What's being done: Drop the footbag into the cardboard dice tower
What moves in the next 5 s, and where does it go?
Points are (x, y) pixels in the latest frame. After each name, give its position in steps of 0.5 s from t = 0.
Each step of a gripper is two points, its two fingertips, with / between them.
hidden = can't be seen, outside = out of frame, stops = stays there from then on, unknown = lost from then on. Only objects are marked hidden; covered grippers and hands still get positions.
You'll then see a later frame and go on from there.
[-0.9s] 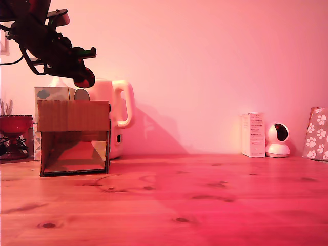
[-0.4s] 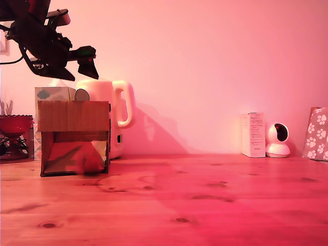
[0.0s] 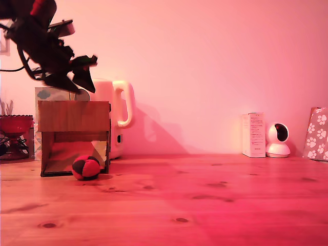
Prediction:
black robot gripper: (80, 94)/(95, 93) (92, 87)/(94, 85) (93, 90)/(95, 89) (74, 120)/(76, 118) (63, 131)/(65, 129) (67, 129)/(70, 127) (72, 141)/(81, 139) (67, 148)/(96, 145) (76, 158)/(105, 157) (89, 165)/(100, 163) (82, 165)/(90, 162)

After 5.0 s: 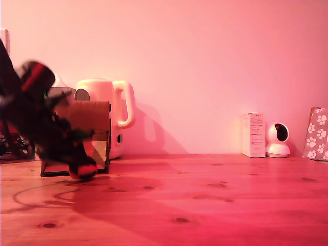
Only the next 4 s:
red and black footbag: (83, 168) (82, 117) (81, 87) (83, 67) (90, 79) (86, 109) (73, 172) stops
black robot gripper: (82, 165)/(90, 162) (82, 113)/(91, 111) (79, 83)/(88, 81) (80, 64)/(88, 62) (87, 74)/(96, 72) (84, 83)/(98, 82) (81, 82)/(98, 80) (85, 64)/(87, 62) (82, 84)/(84, 82)

